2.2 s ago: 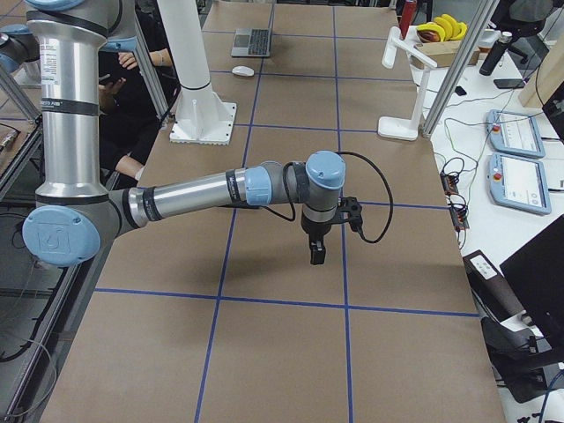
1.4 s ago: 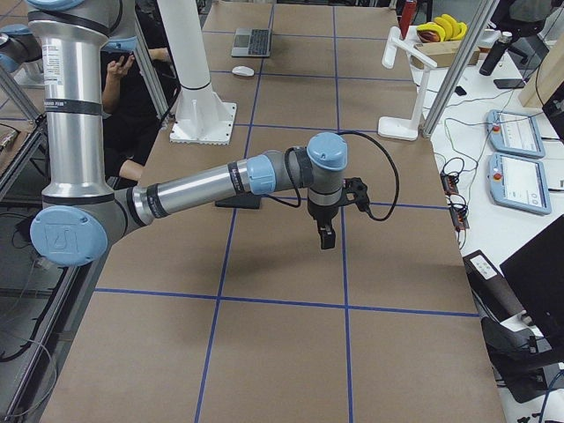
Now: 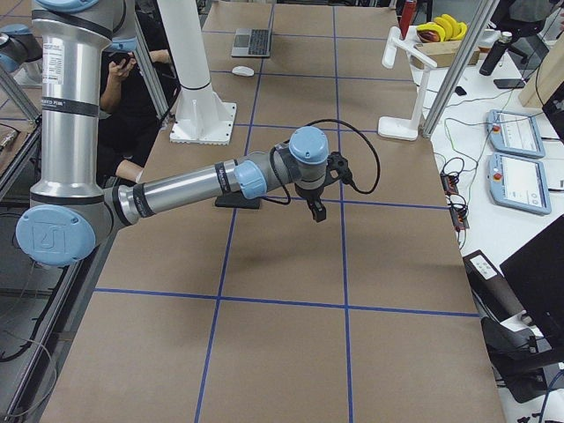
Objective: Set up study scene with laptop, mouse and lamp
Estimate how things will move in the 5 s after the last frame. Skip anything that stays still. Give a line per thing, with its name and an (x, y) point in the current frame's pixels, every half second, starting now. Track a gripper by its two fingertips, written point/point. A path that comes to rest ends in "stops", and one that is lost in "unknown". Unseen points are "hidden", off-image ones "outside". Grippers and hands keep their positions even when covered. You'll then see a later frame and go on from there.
robot's left gripper: outside/(280, 2) (282, 4)/(270, 4) (276, 8)/(264, 8) (275, 13)/(262, 11) (277, 16)/(262, 15) (276, 19)/(263, 18) (278, 19)/(267, 18) (279, 20)/(270, 19) (277, 21)/(274, 20) (277, 19)/(276, 18) (279, 15)/(279, 15)

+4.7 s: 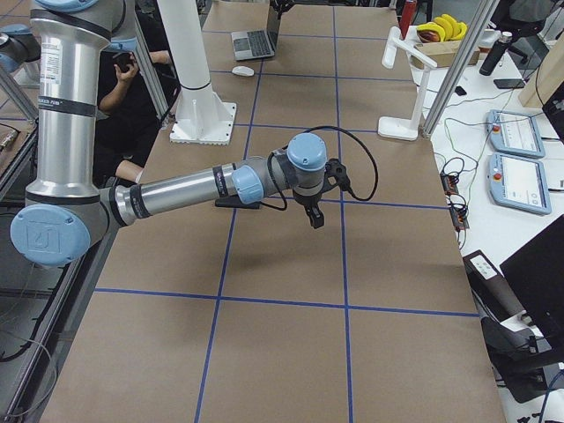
grey open laptop: (259, 41) (267, 42) (278, 46) (295, 53) (313, 59) (320, 68) (324, 77) (327, 86) (327, 90) stops
robot's left gripper: (278, 17)/(277, 16) (283, 15)/(282, 15) (301, 20)/(300, 20) (321, 21)/(320, 22) (336, 24)/(334, 24) (334, 40)/(333, 41) (342, 46)/(341, 46) (347, 61)/(346, 62) (346, 65)/(345, 65) (346, 63)/(344, 64) (348, 55)/(334, 58)
robot's right gripper: (302, 198)/(314, 223) (303, 197)/(316, 222) (311, 197)/(322, 222) (319, 195)/(327, 221) (322, 202)/(330, 227) stops

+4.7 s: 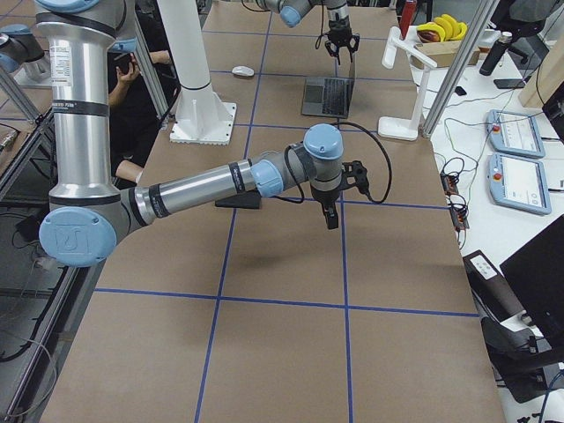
robot's left gripper: (348, 62)/(341, 64) (338, 45)/(321, 49) (309, 36)/(295, 41) (294, 34)/(288, 42) (276, 40)/(273, 48) (261, 42)/(258, 50) (252, 50)/(249, 59) (245, 56)/(241, 65) (243, 62)/(239, 71) stops
robot's right gripper: (324, 200)/(331, 226) (318, 194)/(323, 218) (306, 168)/(307, 190) (280, 155)/(280, 175) (265, 156)/(267, 177) (261, 158)/(264, 178) (258, 159)/(262, 179) stops

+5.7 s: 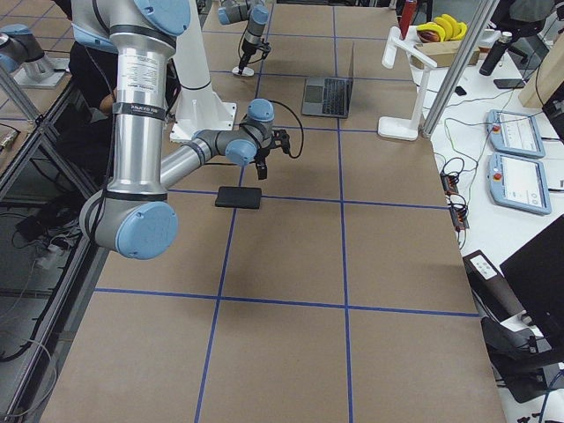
white computer mouse: (243, 71) (243, 71) (244, 70) (249, 68) (255, 65) (259, 63) (263, 62) stops
robot's left gripper: (243, 67)/(239, 74) (243, 68)/(239, 74) (242, 68)/(239, 73) (248, 64)/(245, 69) (255, 62)/(252, 66) (260, 60)/(257, 65) (262, 60)/(259, 64) stops
robot's right gripper: (256, 160)/(261, 179) (256, 160)/(261, 179) (257, 161)/(262, 180) (256, 175)/(259, 194) (252, 184)/(255, 204) (248, 175)/(249, 195) (241, 183)/(242, 202) (236, 186)/(237, 204) (231, 187)/(232, 202) (229, 189)/(230, 201) (227, 190)/(228, 204)

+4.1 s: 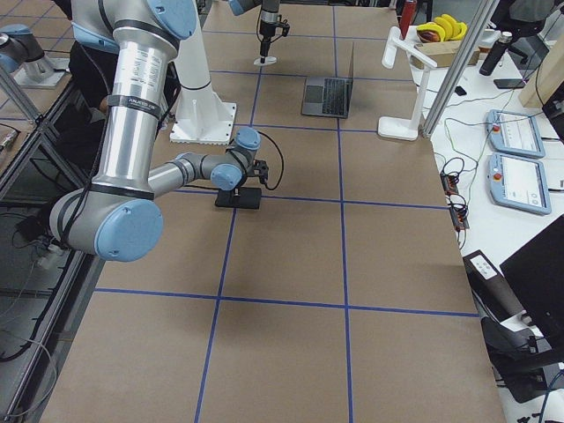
black mouse pad: (239, 197) (239, 197) (239, 197) (239, 197) (239, 197) (240, 197) (243, 195) (247, 193) (265, 178) (284, 162) (291, 145)
robot's right gripper: (231, 187)/(232, 202) (229, 190)/(230, 201) (227, 191)/(228, 204) (224, 193)/(224, 206) (222, 197)/(223, 207) (225, 200)/(225, 204) (228, 200)/(228, 202) (233, 195)/(233, 196) (245, 186)/(246, 187) (278, 154)/(278, 156) (293, 127)/(294, 129)

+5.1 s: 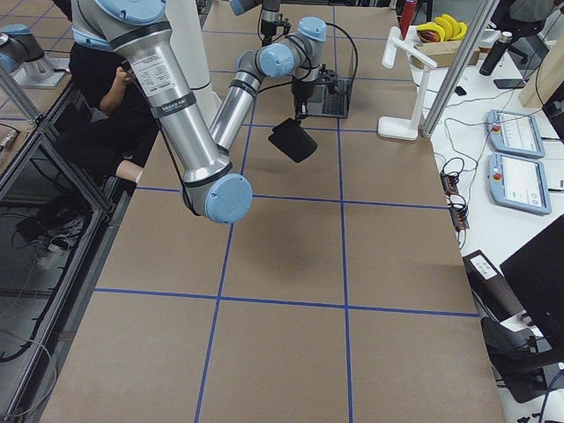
black mouse pad: (293, 140) (302, 122) (312, 104) (315, 120) (313, 154) stops
robot's left gripper: (265, 58)/(263, 62) (265, 58)/(263, 62) (265, 59)/(263, 63) (266, 59)/(264, 63) (266, 59)/(264, 63) (270, 63)/(268, 66) (283, 72)/(281, 76) (294, 79)/(294, 84) (304, 94)/(304, 99) (309, 117)/(310, 123) (311, 130)/(311, 136)
robot's right gripper: (297, 123)/(297, 124) (312, 104)/(313, 106) (319, 83)/(320, 84) (322, 73)/(322, 77) (322, 66)/(324, 83) (323, 79)/(327, 96) (329, 98)/(336, 115) (340, 120)/(349, 139) (348, 131)/(358, 150) stops

